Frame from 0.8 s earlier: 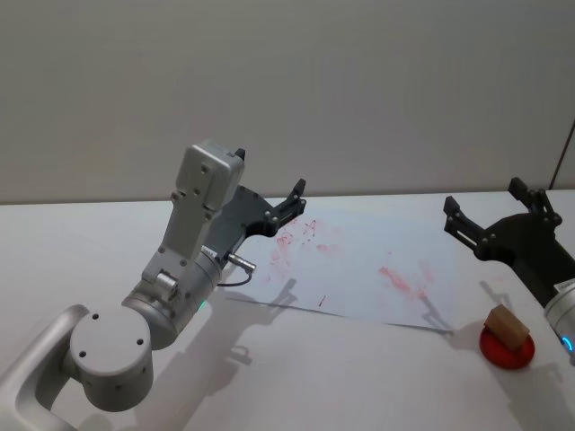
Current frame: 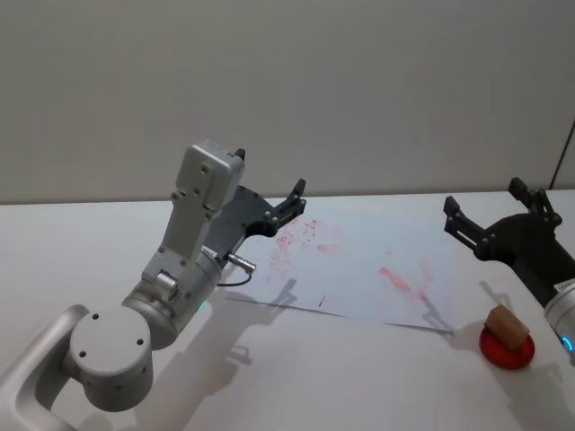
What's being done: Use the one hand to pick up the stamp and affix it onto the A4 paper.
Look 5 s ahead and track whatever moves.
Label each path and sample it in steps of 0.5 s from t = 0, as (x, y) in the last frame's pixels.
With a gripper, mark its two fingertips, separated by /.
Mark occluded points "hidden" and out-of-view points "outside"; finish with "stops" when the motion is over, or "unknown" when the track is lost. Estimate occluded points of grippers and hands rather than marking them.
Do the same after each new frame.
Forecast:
brown rectangular stamp: (507, 327) (507, 327) (507, 327) (507, 327) (507, 327) (507, 327) (507, 327) (507, 327) (507, 327) (511, 325) (503, 312)
robot's right gripper: (449, 206)/(509, 187) (449, 206)/(509, 187) (449, 206)/(509, 187) (451, 209)/(512, 191) (490, 254)/(552, 236) (513, 303)/outside (507, 333)/(565, 311) (498, 339)/(554, 315) (498, 335)/(537, 318) (509, 330)/(524, 323) (506, 322)/(518, 316)

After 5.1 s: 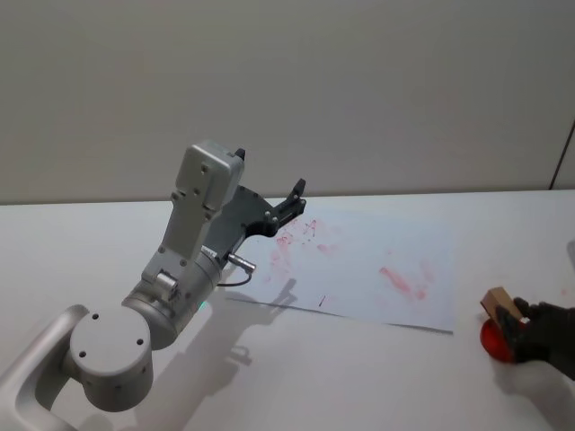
brown rectangular stamp: (501, 309) (447, 265) (418, 273) (411, 289) (417, 297) (426, 297) (448, 268) (491, 275) (533, 314) (534, 324) (524, 329)
robot's right gripper: (501, 315)/(514, 309) (446, 271)/(458, 265) (415, 279)/(427, 273) (409, 297)/(421, 291) (419, 310)/(431, 304) (420, 308)/(432, 302) (421, 250)/(434, 246) (492, 278)/(505, 274) (540, 326)/(553, 322) (535, 331)/(548, 325) (518, 332)/(535, 325)

